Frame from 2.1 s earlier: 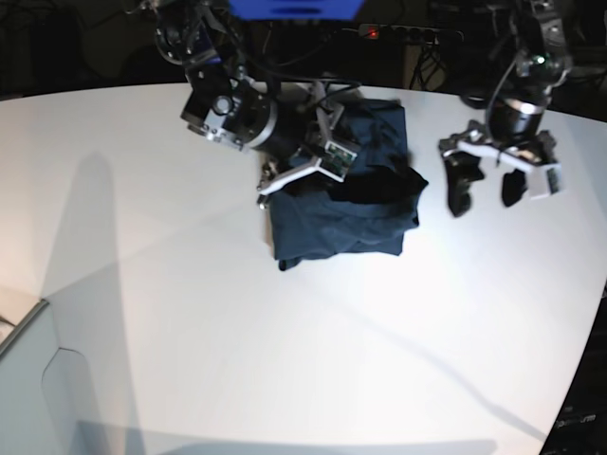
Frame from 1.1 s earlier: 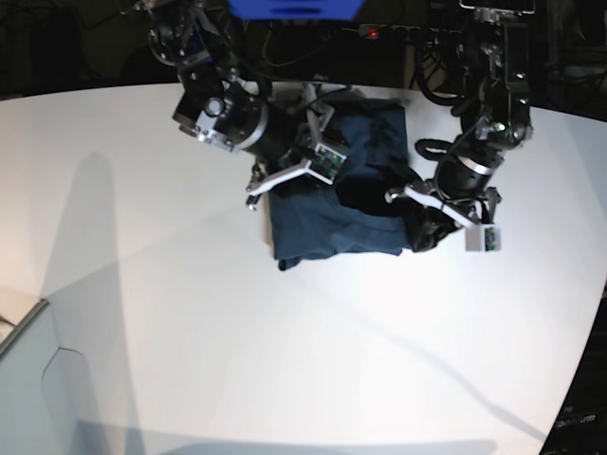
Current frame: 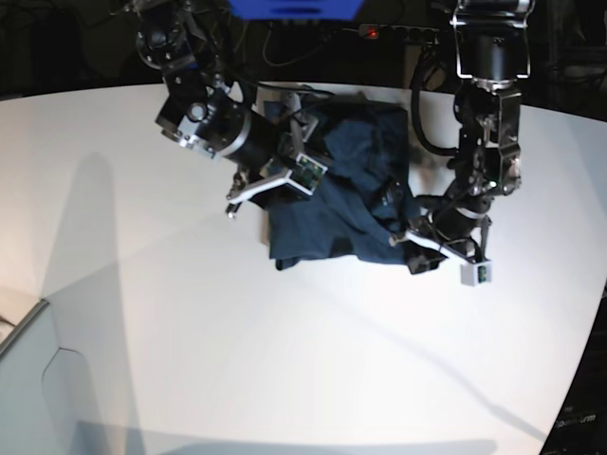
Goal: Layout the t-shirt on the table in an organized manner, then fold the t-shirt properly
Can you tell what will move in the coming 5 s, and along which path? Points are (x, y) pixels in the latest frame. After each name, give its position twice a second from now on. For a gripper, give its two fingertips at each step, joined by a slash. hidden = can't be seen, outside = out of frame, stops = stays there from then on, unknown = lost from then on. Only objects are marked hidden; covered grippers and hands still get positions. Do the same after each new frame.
robot's left gripper: (425, 265)/(416, 267) (468, 240)/(451, 248) (399, 177)/(380, 181) (390, 158)/(371, 162) (409, 160)/(391, 165) (397, 167)/(379, 173) (392, 163)/(390, 164) (426, 142)/(424, 143) (428, 140)/(426, 141) (424, 140)/(422, 141) (425, 114)/(408, 120)
robot's right gripper: (326, 161)/(306, 193) (298, 185)/(275, 214) (268, 206)/(242, 232) (267, 195)/(241, 221) (266, 189)/(241, 216) (266, 188)/(241, 215) (266, 188)/(241, 215) (293, 173)/(269, 201) (299, 176)/(275, 200) (244, 196)/(217, 216) (287, 198)/(261, 222)

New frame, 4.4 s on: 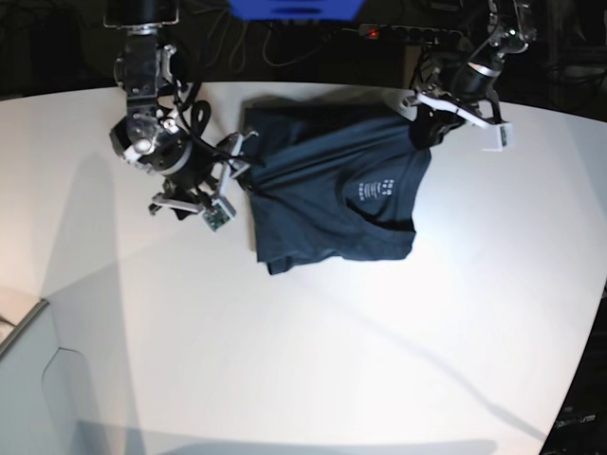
dark navy t-shirt: (333, 183) (333, 180) (334, 178) (332, 175) (320, 174) (293, 190) (238, 198) (226, 195) (223, 214) (224, 219) (225, 219)
robot's left gripper: (424, 143)/(422, 143) (421, 115)/(412, 118) (453, 122)/(417, 133) (430, 177)/(396, 189) (371, 186)/(354, 190) (328, 222)/(325, 221) (239, 262)/(237, 258) (224, 256)/(220, 235) (225, 313)/(211, 284) (264, 295)/(250, 267) (352, 324)/(327, 307)
robot's right gripper: (248, 190)/(221, 209) (269, 206)/(242, 229) (282, 191)/(255, 214) (205, 202)/(175, 218) (189, 202)/(160, 217) (138, 211)/(107, 221) (83, 194)/(52, 197) (68, 172)/(39, 172) (70, 175)/(40, 175) (113, 201)/(82, 207) (121, 240)/(92, 245)

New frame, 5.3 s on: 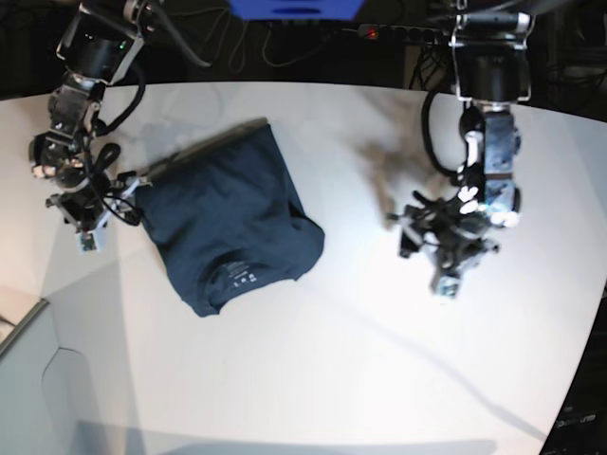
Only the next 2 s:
dark navy t-shirt: (225, 219) (247, 213) stops
robot's left gripper: (431, 260)/(404, 252) (476, 219)/(449, 218) (471, 188)/(470, 188) (460, 69)/(460, 69) (410, 3)/(409, 3)
robot's right gripper: (135, 219)/(108, 223) (173, 175)/(144, 184) (109, 175)/(97, 178) (113, 56)/(112, 56) outside

